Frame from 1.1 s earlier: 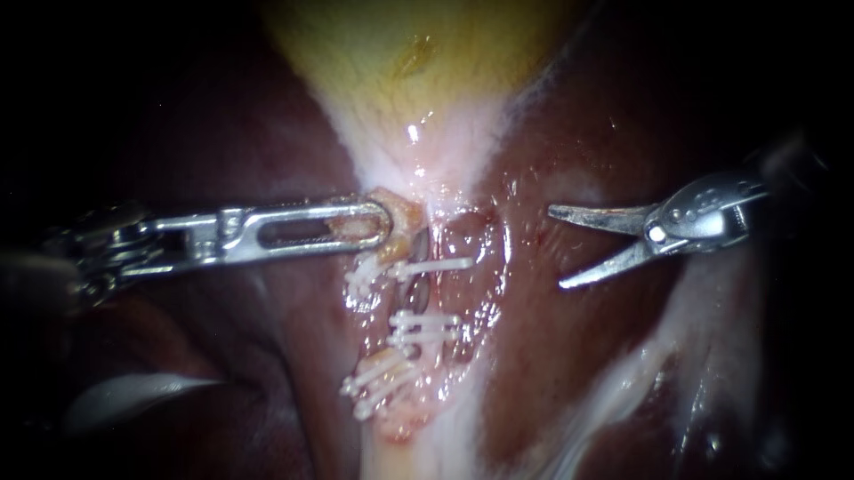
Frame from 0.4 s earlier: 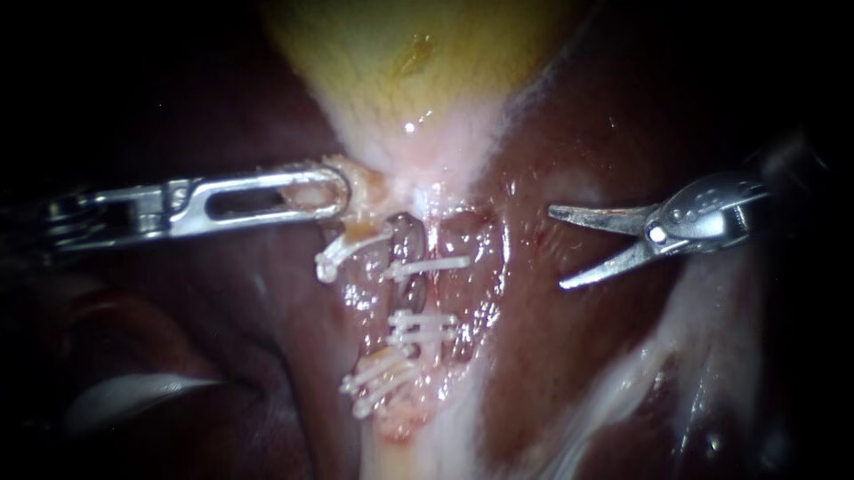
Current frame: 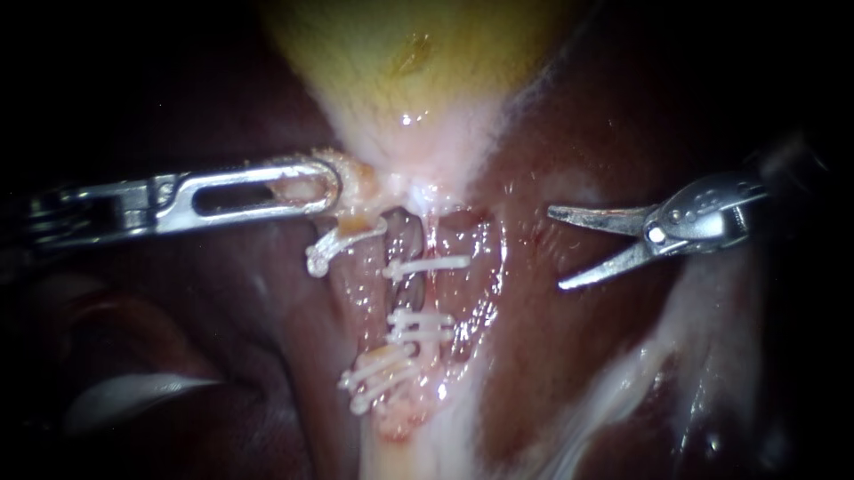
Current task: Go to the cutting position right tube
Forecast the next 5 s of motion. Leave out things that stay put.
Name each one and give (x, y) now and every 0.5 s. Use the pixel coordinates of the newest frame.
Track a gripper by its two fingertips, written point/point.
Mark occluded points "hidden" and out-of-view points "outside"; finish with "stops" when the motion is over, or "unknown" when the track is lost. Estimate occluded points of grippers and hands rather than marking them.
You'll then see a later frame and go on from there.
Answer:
thin red clipped artery: (431, 280) (430, 279) (430, 279) (430, 279) (430, 279) (430, 279) (428, 279) (421, 281) (414, 282) (407, 282) (398, 281)
right gripper: (548, 211)/(558, 285) (532, 211)/(532, 287) (495, 249)/(491, 317) (469, 265)/(462, 320) (446, 277)/(436, 320) (433, 277)/(422, 315) (415, 281)/(403, 316) (404, 285)/(396, 321) (389, 288)/(390, 327) (373, 289)/(380, 331) (358, 289)/(367, 331)

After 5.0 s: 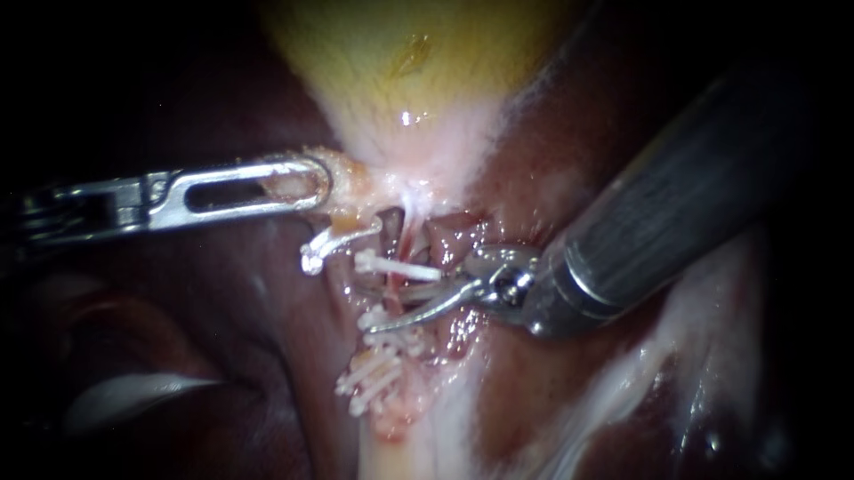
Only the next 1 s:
right gripper: (358, 289)/(367, 331) (331, 276)/(348, 319) (322, 281)/(330, 323)

